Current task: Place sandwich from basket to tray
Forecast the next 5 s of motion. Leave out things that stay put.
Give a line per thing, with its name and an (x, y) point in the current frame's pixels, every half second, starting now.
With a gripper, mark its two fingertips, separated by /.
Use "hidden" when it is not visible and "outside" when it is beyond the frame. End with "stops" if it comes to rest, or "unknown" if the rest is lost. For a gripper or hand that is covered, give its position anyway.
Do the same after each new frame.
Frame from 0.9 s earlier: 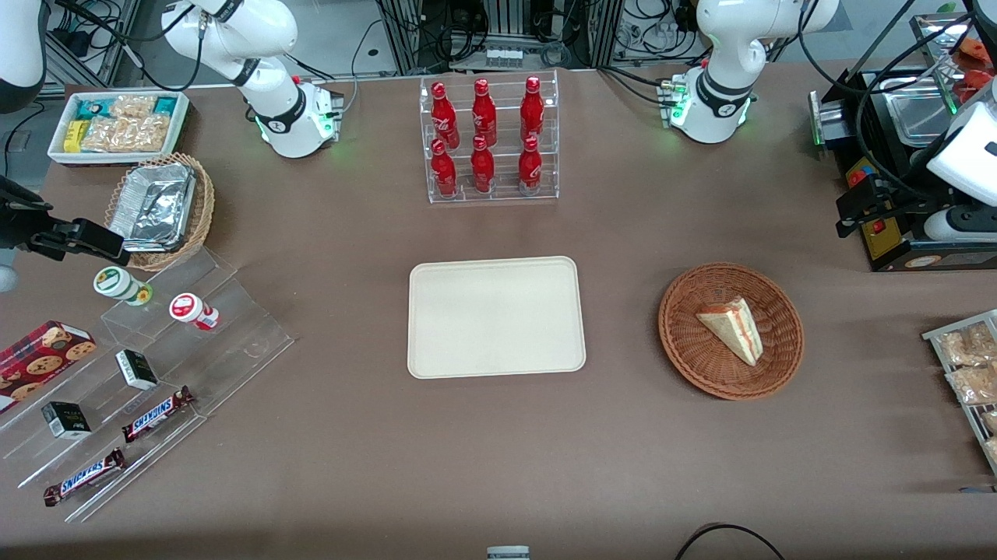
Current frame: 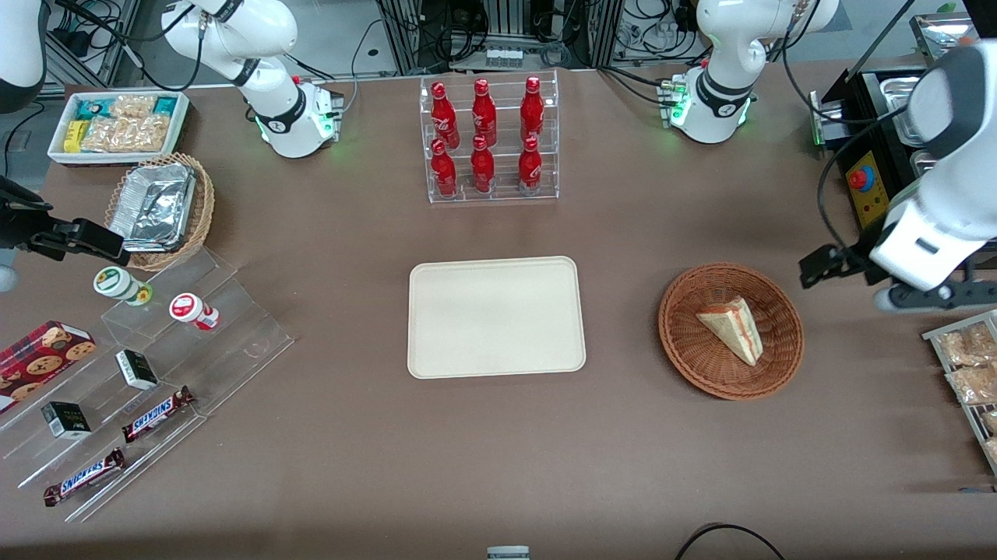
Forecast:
triangular sandwich: (735, 330) (735, 330) (735, 330) (735, 330) (735, 331) (734, 333) (743, 326) (666, 331) (584, 336) (517, 334) (500, 326)
gripper: (805, 283)/(863, 280) (761, 316)/(806, 301) (732, 320)/(767, 300) (722, 325)/(756, 305) (719, 326)/(751, 306) (726, 322)/(738, 315) (740, 311)/(748, 307) (660, 312)/(669, 308) (570, 315)/(578, 313) (513, 310)/(520, 309) (500, 305)/(506, 305)

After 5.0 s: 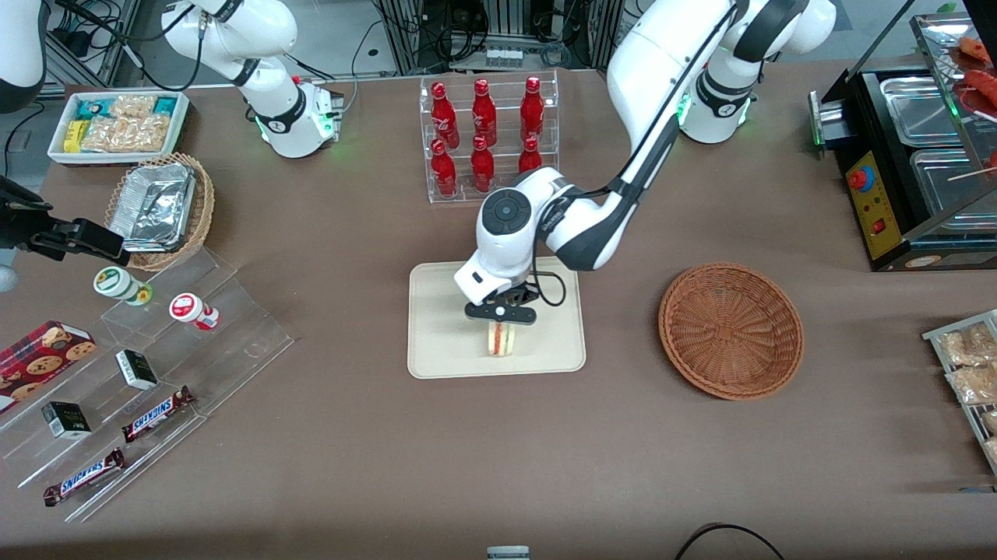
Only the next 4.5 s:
gripper: (501, 305)/(508, 306) (493, 302)/(500, 302) (483, 301)/(510, 302) (468, 305)/(512, 305) (525, 309)/(575, 301) (615, 307)/(667, 295) (703, 290)/(760, 278) (791, 249)/(851, 240) (820, 229)/(883, 222) (823, 229)/(887, 222)

